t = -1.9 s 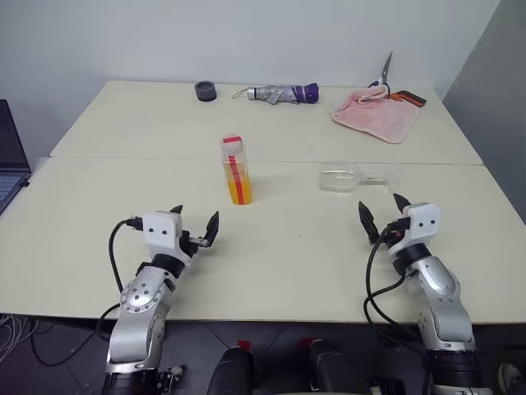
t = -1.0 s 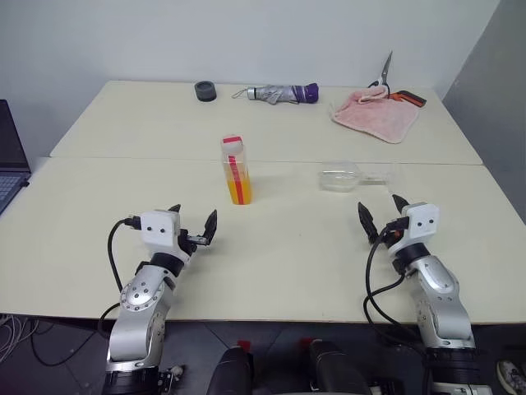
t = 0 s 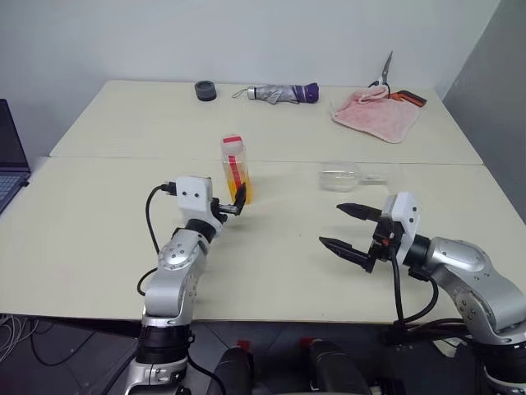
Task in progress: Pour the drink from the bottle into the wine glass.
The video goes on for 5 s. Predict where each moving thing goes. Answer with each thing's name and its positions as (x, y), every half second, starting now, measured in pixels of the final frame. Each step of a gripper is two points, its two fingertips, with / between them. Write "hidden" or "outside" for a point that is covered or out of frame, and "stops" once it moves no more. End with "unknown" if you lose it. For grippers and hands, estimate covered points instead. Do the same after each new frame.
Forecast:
clear bottle of orange drink: (237, 172) (237, 172) (237, 172) (237, 172) (238, 171) (238, 172) (261, 187) (295, 208) (311, 220) (310, 223) (309, 226)
bottle cap with red stripe: (233, 143) (233, 143) (233, 143) (233, 143) (234, 143) (234, 143) (258, 158) (296, 181) (313, 195) (314, 198) (315, 203)
left gripper: (210, 179)/(245, 183) (220, 166)/(253, 169) (224, 156)/(258, 159) (224, 151)/(259, 153) (226, 149)/(252, 151) (226, 150)/(249, 151) (252, 163)/(275, 172) (299, 184)/(312, 203) (319, 198)/(326, 223) (320, 201)/(327, 226) (320, 206)/(326, 232)
right gripper: (319, 238)/(336, 207) (321, 233)/(338, 201) (316, 225)/(332, 192) (311, 221)/(326, 188) (310, 221)/(326, 188) (309, 220)/(325, 188) (316, 213)/(338, 183) (319, 208)/(344, 174) (300, 207)/(325, 173) (295, 200)/(310, 179) (297, 210)/(303, 187)

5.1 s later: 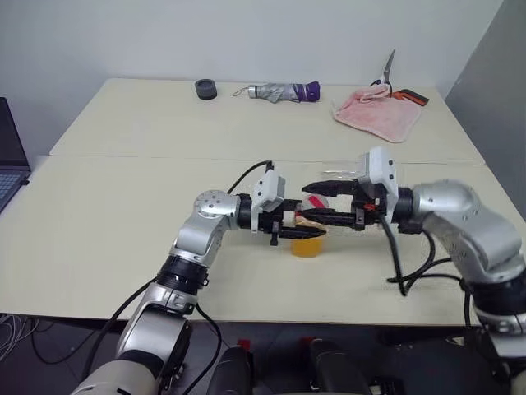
clear bottle of orange drink: (309, 227) (309, 223) (316, 216) (320, 216) (319, 216) (318, 210) (319, 206) (322, 206) (315, 205) stops
bottle cap with red stripe: (316, 204) (316, 200) (326, 193) (330, 193) (326, 193) (326, 186) (328, 180) (331, 182) (322, 180) stops
left gripper: (321, 207)/(326, 233) (319, 202)/(325, 228) (329, 196)/(333, 221) (333, 196)/(337, 221) (330, 196)/(334, 221) (329, 189)/(335, 214) (330, 184)/(337, 209) (333, 185)/(339, 210) (325, 184)/(330, 208) stops
right gripper: (298, 212)/(302, 189) (307, 215)/(326, 175) (302, 190)/(340, 169) (310, 180)/(331, 171) (306, 195)/(313, 174) (305, 190)/(329, 169) (303, 184)/(342, 166) (309, 170)/(347, 159) (300, 177)/(318, 165) (305, 186)/(316, 156) (308, 190)/(333, 157)

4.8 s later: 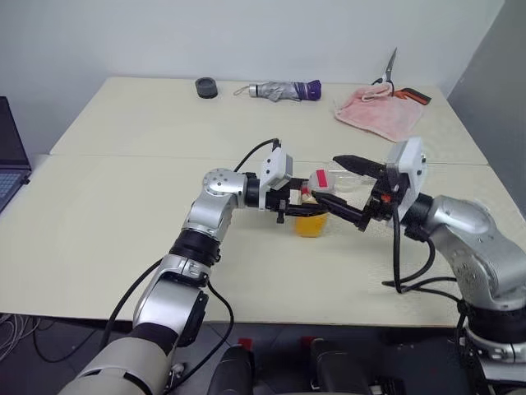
right gripper: (311, 193)/(333, 159) (302, 187)/(332, 153) (307, 184)/(339, 152) (310, 186)/(342, 155) (313, 188)/(345, 157) (314, 189)/(347, 158) (316, 190)/(348, 158) (317, 191)/(348, 158) (322, 193)/(352, 160) (321, 200)/(350, 166) (312, 201)/(339, 168)

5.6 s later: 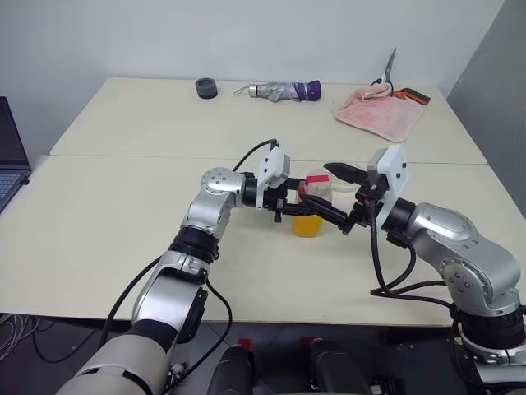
clear bottle of orange drink: (311, 207) (312, 207) (312, 207) (305, 201) (266, 175) (230, 164) (203, 159) stops
bottle cap with red stripe: (318, 182) (326, 175) (337, 167) (389, 226) (393, 241) (394, 242) (397, 242) (397, 242) hidden hidden (397, 242)
left gripper: (321, 184)/(328, 209) (321, 184)/(328, 209) (321, 184)/(329, 209) (312, 180)/(321, 203) (266, 153)/(282, 169) (224, 144)/(244, 154) (194, 139)/(216, 146) (189, 137)/(223, 149) (185, 152)/(217, 163) (189, 177)/(218, 190) (217, 198)/(237, 223)
right gripper: (299, 195)/(324, 165) (309, 181)/(329, 158) (321, 169)/(337, 152) (372, 222)/(395, 211) (347, 220)/(372, 198) (292, 211)/(315, 181) (245, 205)/(264, 172) (244, 202)/(264, 170) (254, 208)/(275, 176) (287, 220)/(307, 188) (343, 203)/(363, 172)

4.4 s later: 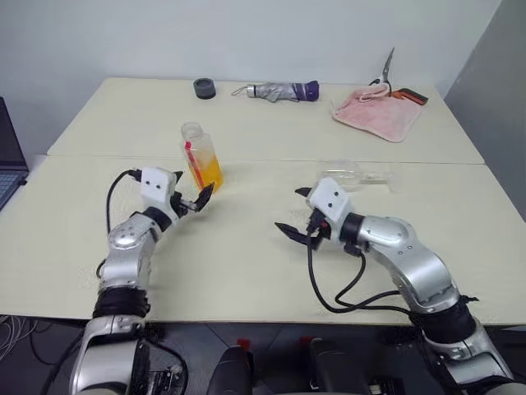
clear bottle of orange drink: (203, 158) (203, 158) (203, 158) (200, 159) (196, 160) (195, 160) (194, 161) (191, 161) stops
bottle cap with red stripe: hidden (397, 242) (397, 242) (395, 241) (392, 241) (391, 240) (391, 240) (389, 239) stops
clear wine glass: (355, 177) (355, 177) (355, 177) (352, 176) (350, 174) (319, 160) (287, 160) (283, 166) (279, 172) (278, 173) (274, 174)
left gripper: (183, 171)/(215, 183) (210, 198)/(233, 221) (242, 199)/(255, 230) (248, 199)/(261, 229) (251, 198)/(265, 228) (235, 196)/(252, 223) (220, 193)/(239, 219) (218, 186)/(238, 212) (216, 178)/(236, 206) (219, 168)/(239, 198) (220, 161)/(241, 192)
right gripper: (275, 223)/(294, 191) (336, 207)/(360, 175) (369, 191)/(376, 159) (370, 182)/(373, 163) (369, 175)/(370, 165) (326, 172)/(331, 167) (282, 178)/(290, 176) (276, 184)/(284, 182) (271, 191)/(279, 188) (269, 192)/(277, 189) (266, 196)/(278, 192)

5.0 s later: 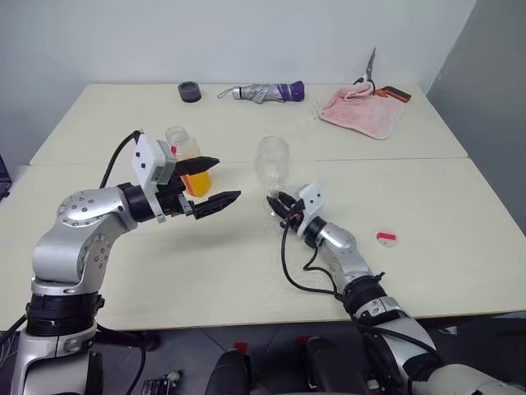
clear bottle of orange drink: (188, 162) (191, 161) (195, 160) (195, 160) (200, 159) (200, 159) (202, 159) (204, 159) (207, 152) (238, 129) (261, 116)
clear wine glass: (274, 174) (283, 172) (284, 174) (282, 174) (283, 175) (285, 175) stops
left gripper: (220, 161)/(241, 192) (220, 168)/(241, 198) (221, 174)/(242, 204) (182, 205)/(209, 221) (168, 179)/(198, 193) (179, 164)/(206, 179) (185, 159)/(210, 171) (191, 153)/(214, 163) (197, 144)/(220, 153) (228, 124)/(249, 136) (257, 104)/(270, 127)
right gripper: (266, 196)/(278, 192) (261, 210)/(284, 194) (271, 217)/(293, 201) (288, 249)/(306, 218) (276, 257)/(293, 220) (272, 254)/(288, 217) (271, 247)/(288, 210) (269, 239)/(288, 204) (277, 230)/(299, 195) (284, 195)/(314, 165) (294, 191)/(325, 165)

